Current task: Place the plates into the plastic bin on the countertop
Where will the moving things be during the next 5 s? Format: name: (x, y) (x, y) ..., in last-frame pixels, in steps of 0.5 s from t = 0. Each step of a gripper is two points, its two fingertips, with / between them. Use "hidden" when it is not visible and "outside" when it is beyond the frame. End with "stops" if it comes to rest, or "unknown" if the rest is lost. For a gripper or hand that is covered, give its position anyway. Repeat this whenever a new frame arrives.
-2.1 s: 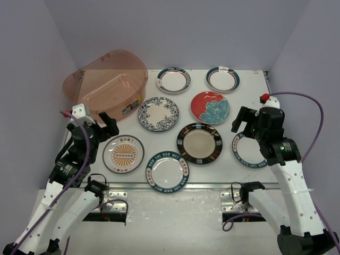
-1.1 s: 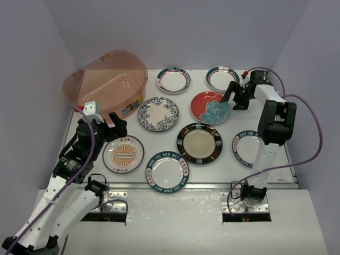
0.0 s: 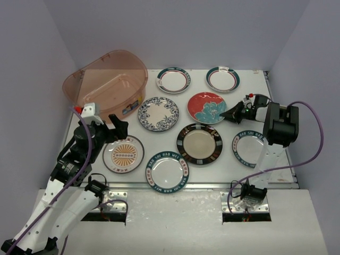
red plate with teal flower: (207, 108) (197, 107) (187, 108) (167, 102) (116, 58) (115, 82) (117, 88) (114, 91) stops
robot's left gripper: (108, 125)/(127, 123) (133, 120)/(148, 119) (160, 113)/(170, 111) (165, 108)/(165, 108) (98, 59)/(98, 59) (104, 86)/(104, 85) (94, 81)/(103, 67) (86, 84)/(97, 69) (87, 96)/(103, 90) (99, 109)/(117, 106) (109, 114)/(125, 112)
robot's right gripper: (221, 115)/(221, 115) (221, 106)/(221, 106) (202, 117)/(202, 117) (197, 115)/(200, 120) (203, 114)/(211, 119) (206, 123)/(217, 126) (207, 128)/(219, 131) (182, 103)/(194, 105) (174, 102)/(183, 104) (174, 111)/(176, 112) (176, 114)/(176, 114)

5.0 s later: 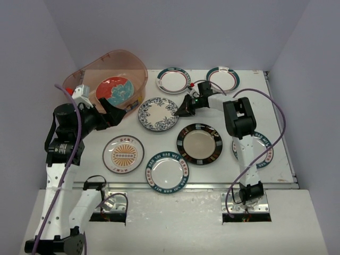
blue floral plate: (159, 114) (169, 106) (163, 111) (134, 86) (111, 72) (115, 89) (112, 91) stops
robot's left gripper: (109, 114)/(125, 112) (119, 117)/(133, 114) (144, 116)/(145, 115) (123, 90)/(124, 90) (96, 76)/(96, 76) (100, 95)/(106, 86) (94, 99)/(105, 86) (88, 81)/(101, 69) (166, 91)/(182, 93) (176, 132)/(185, 133) (186, 136)/(186, 136)
robot's right gripper: (176, 114)/(176, 114) (188, 108)/(188, 108) (181, 113)/(181, 113) (191, 108)/(198, 110) (199, 122)/(210, 123) (202, 126)/(213, 126) (207, 130)/(222, 130) (211, 130)/(227, 130) (217, 124)/(233, 126) (211, 134)/(225, 133) (209, 133)/(223, 132)

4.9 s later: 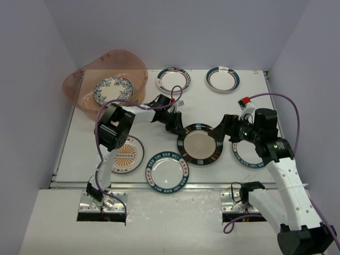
black-rimmed beige plate: (200, 144) (197, 127) (162, 75) (96, 76) (112, 86) (112, 85) (114, 88) stops
white plate with lettered green rim: (167, 172) (167, 172) (167, 172) (167, 172) (167, 172) (167, 172) (167, 172) (167, 172) (167, 172) (166, 171) (173, 145)
robot's left gripper: (185, 135)/(185, 135) (183, 125)/(183, 124) (126, 62)/(126, 62) (88, 84)/(88, 84) (98, 88)/(99, 86) (95, 89)/(103, 75) (95, 97)/(106, 85) (98, 99)/(111, 89) (89, 75)/(105, 65) (120, 120)/(131, 115) (145, 133)/(155, 132)
robot's right gripper: (209, 133)/(223, 132) (209, 133)/(223, 132) (210, 132)/(224, 131) (210, 132)/(224, 131) (208, 131)/(221, 130) (205, 132)/(218, 131) (203, 136)/(216, 136) (188, 154)/(199, 153) (183, 159)/(192, 159) (180, 166)/(180, 166) (189, 136)/(189, 136)

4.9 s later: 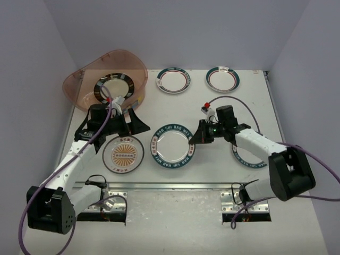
white plate with lettered green rim: (173, 146) (175, 135) (114, 71) (111, 76) (112, 85) (116, 87) stops
orange sunburst plate: (123, 154) (123, 154) (123, 154) (123, 154) (123, 154) (123, 154) (123, 154) (130, 160) (167, 127) (172, 124) (120, 73)
robot's left gripper: (138, 130)/(149, 129) (159, 134)/(159, 134) (100, 73)/(100, 72) (103, 82)/(103, 82) (95, 88)/(107, 76) (103, 99)/(116, 89) (92, 91)/(107, 81) (91, 91)/(107, 83) (148, 126)/(159, 125) (158, 122)/(158, 122) (105, 79)/(105, 79)
robot's right gripper: (189, 143)/(189, 143) (192, 133)/(193, 133) (197, 130)/(209, 131) (198, 138)/(209, 137) (179, 150)/(190, 148) (149, 146)/(161, 146) (135, 143)/(145, 145) (145, 153)/(145, 153) (186, 124)/(186, 124) (190, 124)/(192, 125) (200, 123)/(209, 127)

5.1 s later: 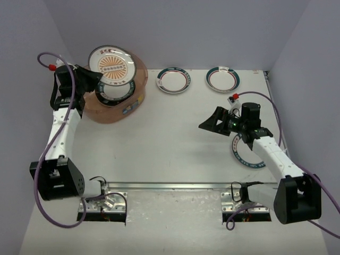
orange sunburst plate: (112, 65) (113, 83) (114, 86) stops
white plate with green and red rings: (173, 81) (173, 81) (173, 81) (173, 81) (173, 81) (173, 80) (173, 86) (174, 105) (164, 123) (138, 94) (109, 72)
robot's left gripper: (101, 75)/(101, 75) (100, 87)/(107, 76) (99, 92)/(109, 80) (92, 81)/(104, 68) (100, 96)/(114, 85) (107, 115)/(122, 110) (106, 123)/(122, 119) (127, 123)/(139, 121) (148, 126)/(149, 126) (112, 86)/(112, 86) (100, 78)/(100, 78)
robot's right gripper: (200, 126)/(210, 129) (201, 133)/(212, 136) (202, 135)/(213, 138) (200, 124)/(211, 131) (185, 102)/(194, 112) (180, 85)/(185, 93) (183, 92)/(183, 92) (189, 109)/(189, 109) (181, 124)/(181, 124) (191, 120)/(202, 123) (205, 136)/(218, 141)

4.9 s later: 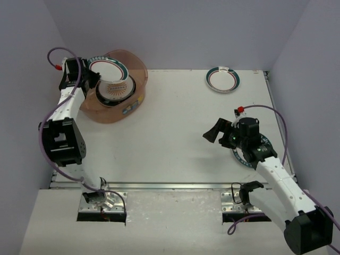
white plate with green and red rings: (108, 70) (114, 81) (116, 85) stops
white plate with green and red rings: (223, 80) (223, 80) (223, 80) (223, 80) (223, 80) (223, 80) (223, 81) (184, 114) (167, 123) (166, 119) (121, 71)
robot's left gripper: (98, 76)/(98, 76) (99, 89)/(109, 75) (100, 97)/(112, 86) (89, 92)/(103, 80) (110, 108)/(126, 99) (111, 129)/(128, 124) (111, 126)/(128, 122) (141, 126)/(152, 123) (145, 130)/(156, 127) (149, 126)/(149, 126) (118, 89)/(118, 89)
robot's right gripper: (204, 135)/(218, 139) (207, 140)/(221, 143) (207, 137)/(222, 141) (211, 127)/(226, 136) (220, 97)/(229, 109) (227, 84)/(230, 95) (227, 94)/(227, 94) (195, 123)/(195, 123) (184, 123)/(184, 123) (183, 124)/(183, 124) (188, 124)/(194, 127)

